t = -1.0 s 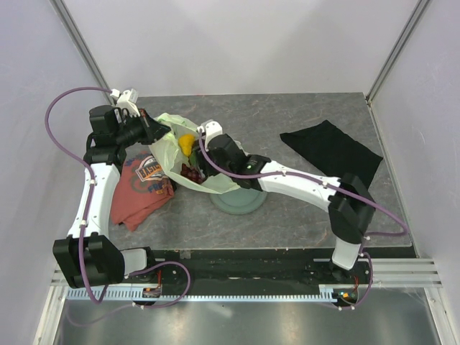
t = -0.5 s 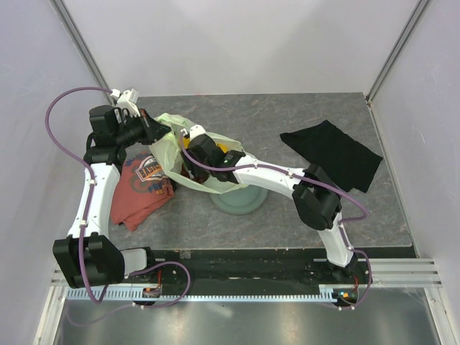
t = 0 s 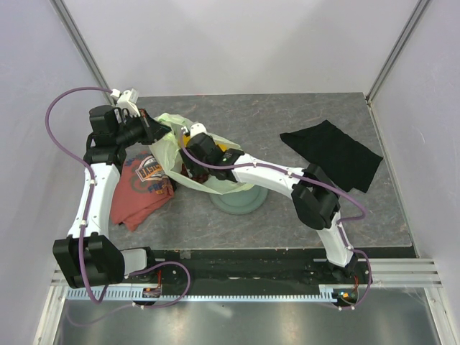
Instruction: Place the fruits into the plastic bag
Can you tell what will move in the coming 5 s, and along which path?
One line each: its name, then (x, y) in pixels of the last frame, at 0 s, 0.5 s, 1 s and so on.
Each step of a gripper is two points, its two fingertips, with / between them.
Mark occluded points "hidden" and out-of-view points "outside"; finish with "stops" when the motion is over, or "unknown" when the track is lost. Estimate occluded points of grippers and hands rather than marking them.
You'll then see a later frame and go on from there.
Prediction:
light green plastic bag: (198, 157) (198, 157) (198, 158) (198, 158) (195, 154) (197, 147) (206, 140) (214, 130) (216, 126) (218, 123) (220, 121)
green lime: hidden hidden (179, 172) (179, 172) (179, 171) (182, 167) (186, 165) hidden hidden hidden hidden
yellow pear-shaped fruit: (187, 144) (187, 144) (187, 144) (187, 144) (187, 143) (195, 142) (203, 142) hidden hidden hidden hidden
bunch of red grapes: (196, 171) (196, 171) (196, 171) (196, 171) (195, 169) (200, 166) (213, 158) (231, 140) hidden hidden hidden
green avocado: hidden hidden (213, 158) (213, 158) (211, 158) (207, 156) (210, 148) (220, 134) hidden hidden hidden
dark purple round fruit: hidden hidden (201, 147) (201, 147) (200, 146) (208, 146) (220, 141) (231, 132) stops
orange-yellow fruit: (219, 151) (219, 151) (219, 151) (219, 151) (217, 149) (222, 146) (232, 140) (240, 127) stops
robot's left gripper: (170, 128)/(170, 128) (170, 128)/(170, 128) (170, 128)/(170, 128) (170, 128)/(170, 128) (170, 128)/(170, 128) (170, 122)/(170, 122) (168, 97)/(168, 97) (170, 95)/(170, 95) (165, 104)/(175, 100) (137, 106)/(157, 104) (138, 142)/(160, 142)
robot's right gripper: (190, 167)/(206, 159) (189, 168)/(207, 159) (209, 161)/(229, 153) (239, 169)/(260, 166) (246, 169)/(246, 169) (245, 119)/(245, 119) (242, 89)/(242, 89) (247, 82)/(247, 82) (236, 96)/(253, 94) (274, 96)/(301, 95) (311, 139)/(339, 142)

